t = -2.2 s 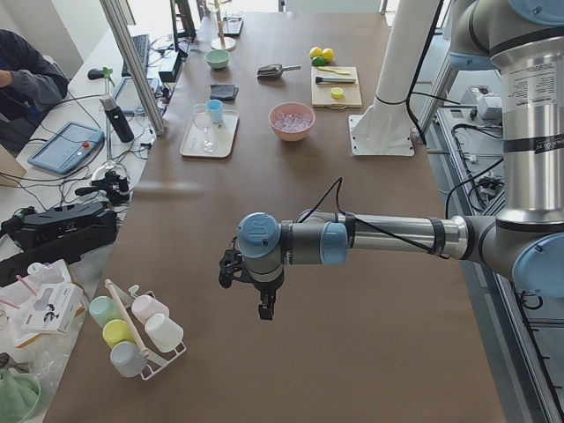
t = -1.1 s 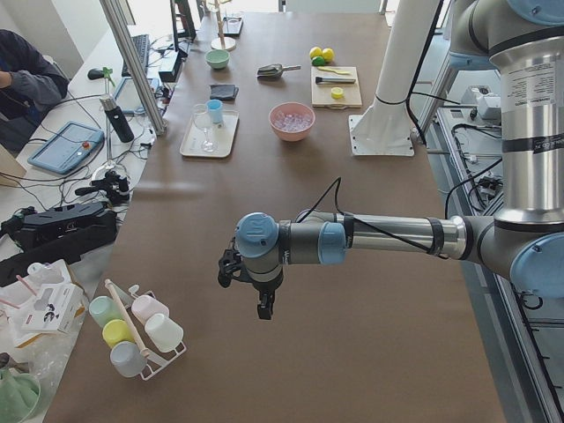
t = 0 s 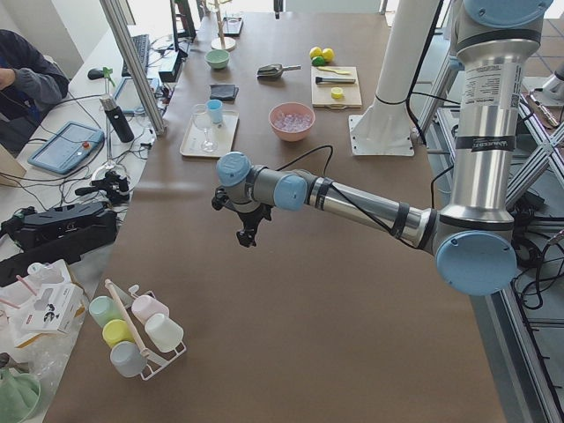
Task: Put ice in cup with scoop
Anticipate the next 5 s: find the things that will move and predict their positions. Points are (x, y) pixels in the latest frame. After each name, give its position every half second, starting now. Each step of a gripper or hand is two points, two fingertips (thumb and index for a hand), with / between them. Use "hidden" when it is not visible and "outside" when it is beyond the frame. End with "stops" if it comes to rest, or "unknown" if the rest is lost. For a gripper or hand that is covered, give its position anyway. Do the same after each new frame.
metal scoop: (274, 71) (274, 71) (274, 71) (274, 71) (274, 71) (274, 71) (274, 70) (270, 64) (266, 59) (262, 60) (259, 62)
robot's left gripper: (254, 243)/(268, 220) (263, 194)/(282, 178) (282, 174)/(302, 164) (292, 162)/(313, 155) (293, 151)/(313, 149) (288, 150)/(309, 149) (287, 149)/(307, 149) (285, 147)/(305, 147) (283, 145)/(302, 144) stops
robot's right gripper: (281, 21)/(284, 14) (282, 42)/(285, 36) (294, 62)/(295, 55) (298, 69)/(297, 61) (296, 73)/(294, 64) (295, 74)/(294, 68) (295, 75)/(294, 71) (296, 73)/(295, 71) (288, 61)/(287, 59) (281, 62)/(280, 60) (281, 62)/(279, 61)

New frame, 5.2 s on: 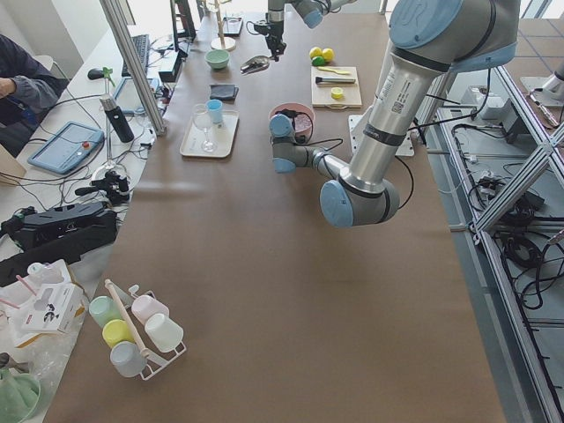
metal scoop: (257, 63) (268, 63) (273, 67) (278, 72) (284, 77) (292, 81) (291, 85) (291, 89) (291, 92) (290, 94) (290, 98)
robot's right gripper: (279, 62)/(277, 60) (283, 54)/(279, 52) (290, 49)/(286, 48) (287, 54)/(282, 54) (289, 52)/(284, 53) (295, 56)/(291, 57) (294, 60)/(289, 60) (296, 64)/(292, 65) (297, 65)/(292, 65) (296, 66)/(292, 66) (298, 71)/(294, 71)

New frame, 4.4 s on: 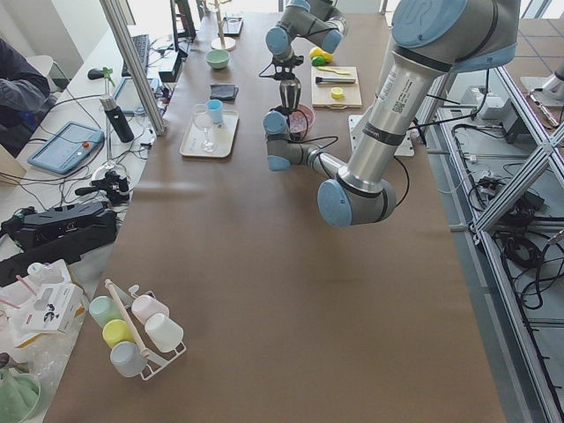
metal scoop: (290, 93) (290, 98) (289, 102) (289, 107) (287, 107) (284, 107) (283, 107) (283, 106) (283, 104) (281, 105) (278, 106)
pink bowl of ice: (291, 121) (290, 121) (288, 121) (287, 122) (285, 122) (283, 123) stops
robot's right gripper: (296, 66)/(292, 66) (298, 70)/(293, 70) (298, 76)/(294, 76) (296, 83)/(292, 82) (295, 89)/(291, 88) (295, 90)/(291, 89) (294, 93)/(290, 92) (294, 93)/(290, 92) (296, 91)/(292, 89) (294, 93)/(291, 91) (293, 95)/(289, 93)

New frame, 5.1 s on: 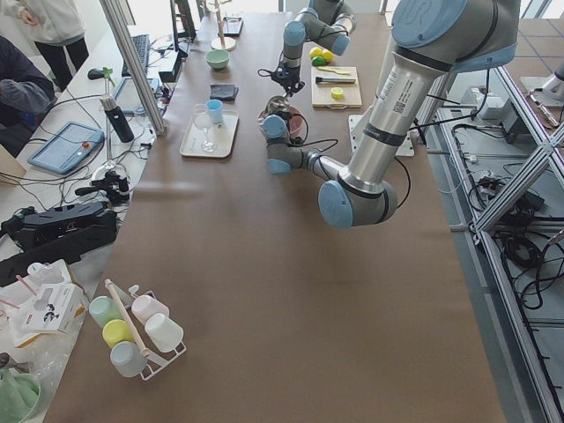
metal scoop: (278, 106) (275, 107) (272, 107) (272, 99) (271, 91) (269, 84) (261, 82) (252, 81) (243, 80) (233, 79) (231, 82)
hand of person in white on the left: (34, 18)/(37, 24) (78, 34)/(82, 38) (116, 49)/(120, 52) (110, 57)/(115, 60) (104, 65)/(110, 68) (100, 71)/(106, 75) stops
hand of person in white on the right: outside outside (117, 43)/(122, 42) (122, 44)/(128, 41) (126, 44)/(133, 40) (130, 44)/(137, 40) stops
robot's left gripper: (277, 147)/(296, 146) (277, 147)/(296, 147) (277, 148)/(296, 147) (277, 148)/(296, 147) (276, 148)/(295, 147) (271, 149)/(291, 148) (265, 152)/(286, 150) (256, 164)/(278, 158) (240, 194)/(262, 183) (230, 228)/(250, 213) (247, 276)/(260, 251)
robot's right gripper: (293, 96)/(289, 94) (291, 98)/(288, 96) (291, 99)/(287, 97) (290, 100)/(287, 98) (292, 95)/(289, 93) (289, 86)/(286, 84) (285, 84)/(282, 82) (276, 74)/(274, 72) (263, 70)/(262, 68) (257, 71)/(255, 69) (256, 71)/(255, 69)

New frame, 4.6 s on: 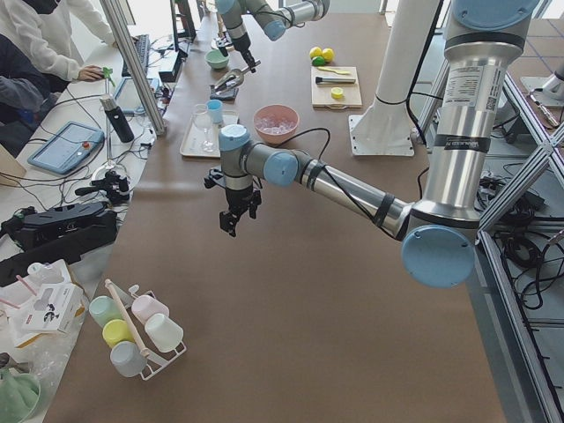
metal scoop: (232, 79) (231, 83) (229, 87) (227, 81) (224, 73) (223, 65) (236, 58) (249, 51) (258, 49) (260, 55) (263, 60)
robot's left gripper: (234, 236)/(253, 219) (249, 281)/(261, 256) (257, 313)/(263, 281) (259, 319)/(263, 287) stops
robot's right gripper: (257, 71)/(255, 69) (256, 71)/(254, 69) (253, 73)/(251, 71) (247, 69)/(245, 67) (245, 65)/(243, 63) (248, 49)/(246, 48) (270, 41)/(268, 39) (278, 43)/(277, 41) (280, 48)/(280, 46) (278, 54)/(279, 52) (285, 61)/(285, 59)

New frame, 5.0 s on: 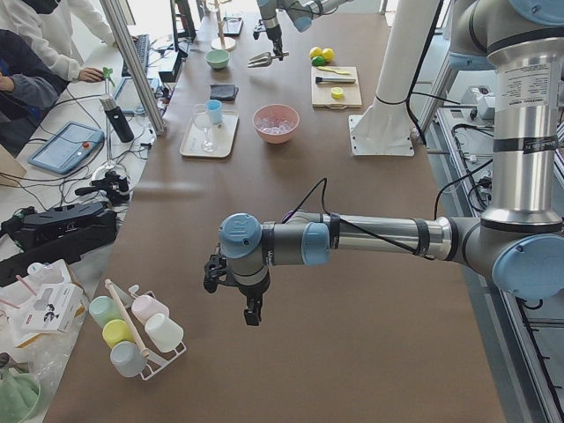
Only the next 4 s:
metal scoop: (263, 60) (268, 63) (274, 66) stops
robot's right gripper: (284, 61)/(284, 59) (293, 66)/(293, 64) (295, 67)/(296, 64) (294, 68)/(295, 62) (288, 62)/(289, 53) (273, 30)/(272, 22) (275, 10)/(272, 3) (282, 11)/(279, 4) (282, 12)/(279, 6)

